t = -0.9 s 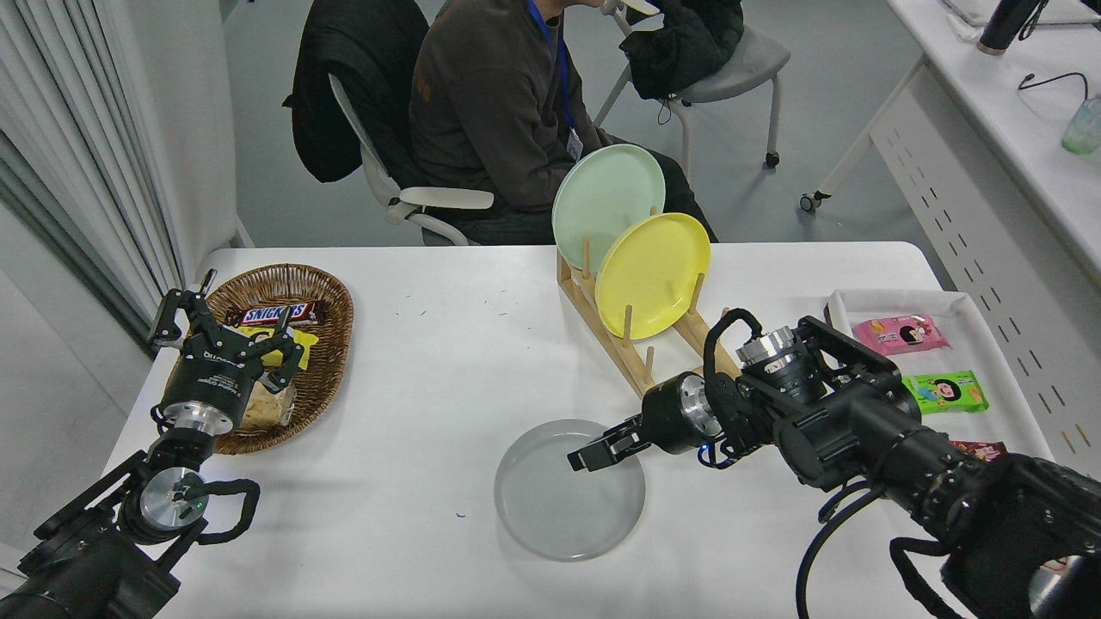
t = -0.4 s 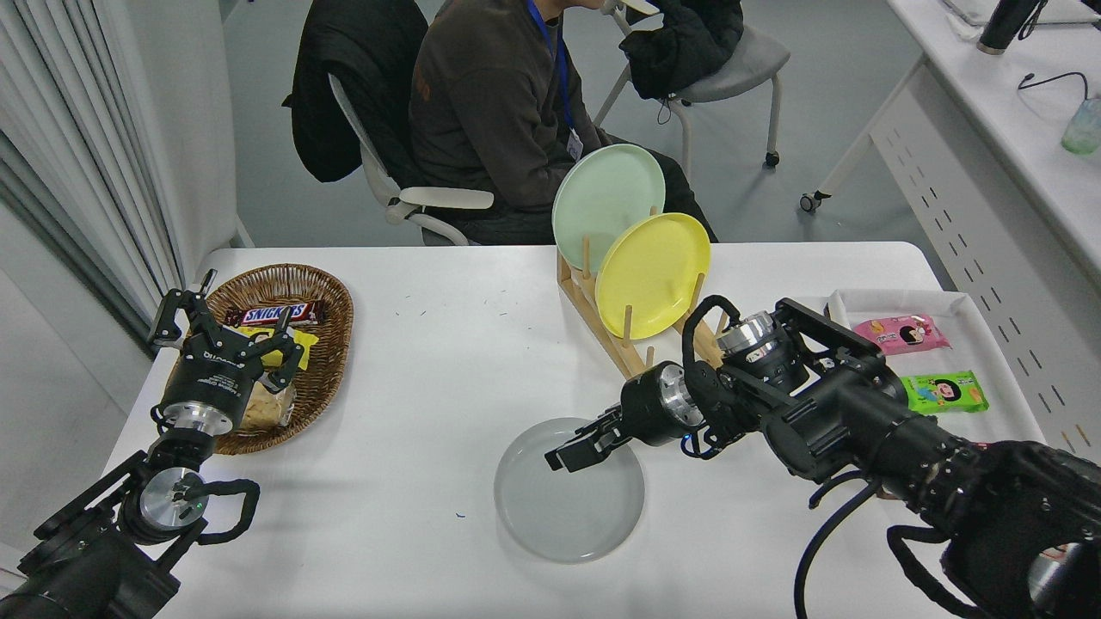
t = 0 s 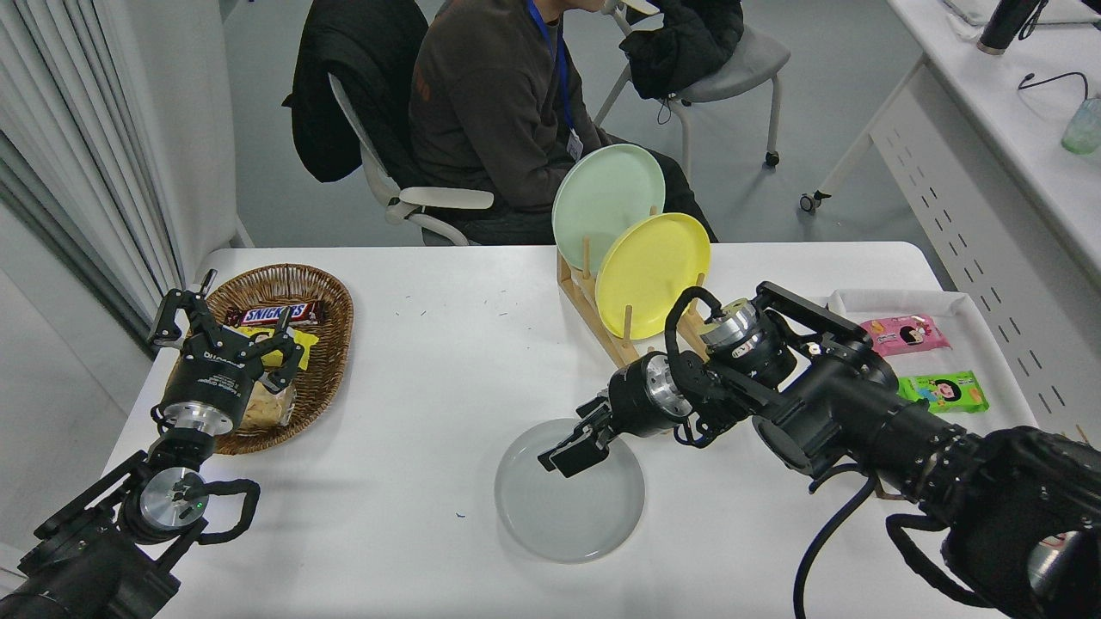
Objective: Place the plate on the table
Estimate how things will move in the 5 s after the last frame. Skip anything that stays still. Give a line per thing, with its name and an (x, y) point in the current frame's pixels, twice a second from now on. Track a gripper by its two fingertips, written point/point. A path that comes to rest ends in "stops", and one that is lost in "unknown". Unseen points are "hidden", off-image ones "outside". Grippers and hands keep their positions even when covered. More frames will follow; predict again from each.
robot's right gripper: (587, 424)/(549, 465) (559, 338)/(533, 397) (523, 248)/(510, 322) (594, 117)/(571, 197) (754, 63)/(710, 138) (877, 104)/(813, 166) (932, 168)/(858, 211) (908, 241)/(837, 279) (931, 298)/(862, 331) (937, 313)/(866, 345) (941, 307)/(866, 334)

